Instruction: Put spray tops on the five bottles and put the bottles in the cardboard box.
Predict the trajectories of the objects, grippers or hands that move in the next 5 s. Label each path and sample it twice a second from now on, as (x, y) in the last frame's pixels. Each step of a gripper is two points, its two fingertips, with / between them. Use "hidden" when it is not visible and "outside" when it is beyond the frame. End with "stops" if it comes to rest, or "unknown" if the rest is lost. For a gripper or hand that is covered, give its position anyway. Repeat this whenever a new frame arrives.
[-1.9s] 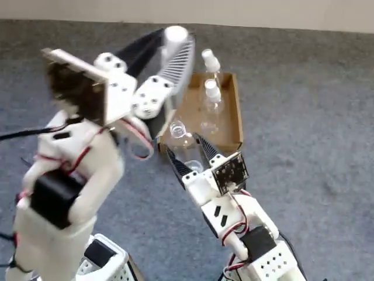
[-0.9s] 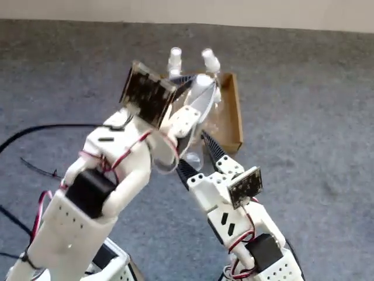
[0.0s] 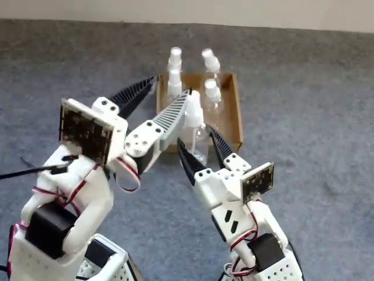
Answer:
white spray top: (194, 110) (194, 110) (199, 113) (203, 113) (194, 71) (189, 74) (184, 77) (179, 80) (197, 92) (198, 96) (196, 98)
clear plastic bottle: (195, 143) (195, 143) (198, 144) (205, 145) (197, 107) (192, 108) (188, 108) (183, 108) (197, 117) (196, 119) (196, 120)
left gripper: (156, 77)/(191, 89) (165, 67)/(190, 75) (168, 84)/(193, 92) (156, 86)/(185, 95) (122, 124)/(146, 132) (125, 127)/(152, 138) (129, 131)/(159, 143) (132, 134)/(165, 148) (95, 134)/(119, 136) (87, 133)/(109, 133) (87, 133)/(109, 133)
right gripper: (178, 138)/(208, 125) (178, 138)/(208, 125) (179, 137)/(209, 125) (188, 138)/(217, 128) (181, 105)/(211, 94) (176, 108)/(206, 97) (171, 111)/(202, 99) (167, 114)/(197, 102) (181, 116)/(210, 105) stops

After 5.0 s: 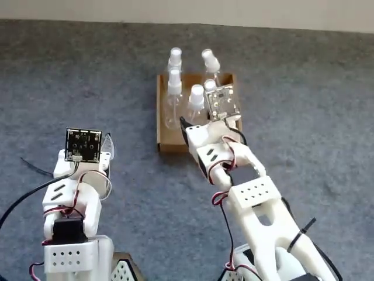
white spray top: (196, 98) (195, 95) (195, 96) (195, 101) (193, 100) (198, 103) (202, 105) (205, 108) stops
clear plastic bottle: (196, 120) (194, 118) (194, 118) (194, 122) (193, 122) (196, 123) (199, 125) (202, 127) stops
left gripper: (87, 133)/(109, 133) (87, 133)/(109, 133) (87, 133)/(109, 133) (87, 133)/(109, 133) (87, 133)/(109, 133) (87, 133)/(109, 133) (87, 133)/(109, 133) (87, 133)/(109, 133) (87, 133)/(109, 133) (85, 134)/(107, 133) (90, 154)/(113, 156)
right gripper: (181, 117)/(210, 108) (179, 113)/(209, 104) (180, 114)/(209, 105) (180, 120)/(208, 110) (179, 118)/(207, 109) (182, 120)/(211, 111) (184, 122)/(215, 113) (187, 125)/(218, 115) (190, 126)/(222, 117) (212, 152)/(241, 145) (232, 169)/(258, 166)

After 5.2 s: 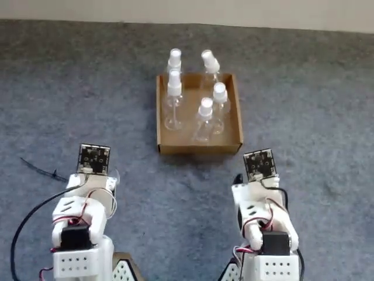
left gripper: (93, 168)/(116, 170) (86, 192)/(107, 191) (88, 198)/(107, 199) stops
right gripper: (240, 174)/(264, 172) (237, 199)/(261, 196) stops

